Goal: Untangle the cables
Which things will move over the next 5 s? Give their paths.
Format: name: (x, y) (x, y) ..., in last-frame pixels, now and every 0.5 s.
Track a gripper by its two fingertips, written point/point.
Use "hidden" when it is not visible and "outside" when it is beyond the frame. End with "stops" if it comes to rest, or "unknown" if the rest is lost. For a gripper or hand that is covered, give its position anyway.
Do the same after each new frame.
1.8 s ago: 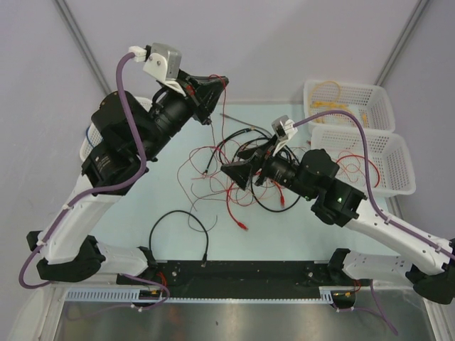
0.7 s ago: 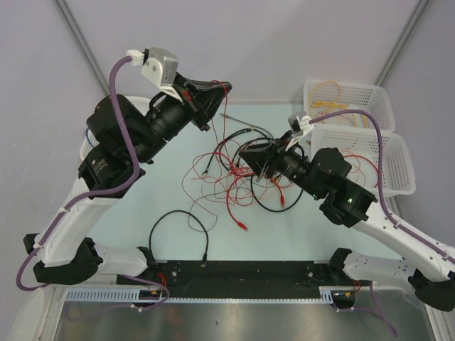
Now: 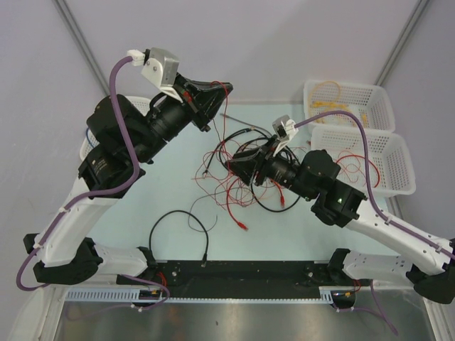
thin red wire: (224, 162) (231, 144) (197, 133) (178, 140) (192, 148) (193, 171) (199, 178) (206, 184) (213, 190) (217, 192) (218, 193)
thin red wire: (235, 179) (252, 168) (268, 173) (277, 174) (300, 153) (337, 124) (355, 125) (375, 133) (396, 143) (396, 128) (384, 98)
robot's left gripper: (231, 84)/(231, 84) (215, 80)/(215, 80) (147, 30)/(147, 30) (151, 24)/(151, 24) (200, 91)/(200, 91) (198, 117)/(198, 117) (203, 132)/(203, 132) (209, 138)/(209, 138) (216, 145)/(216, 145) (222, 152)/(222, 152) (225, 155)/(225, 155)
robot's right gripper: (226, 162)/(233, 155) (251, 153)/(251, 153) (309, 158)/(309, 158) (308, 159)/(308, 159) (330, 106)/(330, 106) (390, 58)/(390, 58) (445, 18)/(445, 18) outside outside outside outside

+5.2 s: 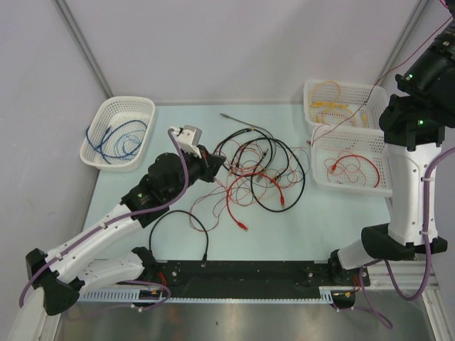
thin red wire: (218, 193) (220, 195) (221, 196) (221, 196) (223, 190) (227, 175) (231, 164) (240, 151) (258, 136) (276, 120) (312, 128)
thin red wire: (377, 84) (398, 99) (363, 138) (343, 152) (339, 164) stops
thin dark brown wire: (213, 206) (213, 206) (213, 206) (213, 206) (214, 206) (217, 206) (220, 206) stops
robot's left gripper: (224, 157)/(224, 157) (228, 163)/(228, 163) (233, 165)/(233, 165) (233, 165)/(233, 165) (232, 164)/(232, 164) (245, 116)/(245, 116) (244, 94)/(244, 94) (245, 94)/(245, 94) (237, 101)/(237, 101) (209, 109)/(236, 119) (193, 133)/(219, 136)
robot's right gripper: outside outside (408, 47)/(408, 47) (375, 92)/(376, 92) (362, 107)/(378, 129) (289, 113)/(310, 120) (241, 157)/(262, 148) (229, 149)/(251, 139) (239, 131)/(239, 131) (282, 106)/(282, 106) (374, 89)/(374, 89)

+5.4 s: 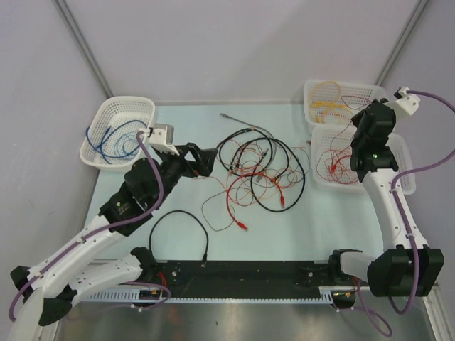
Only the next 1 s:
thin red wire: (343, 139) (339, 158) (337, 166)
robot's left gripper: (191, 146)/(216, 148) (190, 154)/(215, 157) (193, 156)/(217, 158)
robot's right gripper: (370, 109)/(370, 109) (364, 122)/(374, 132) (328, 104)/(349, 121)

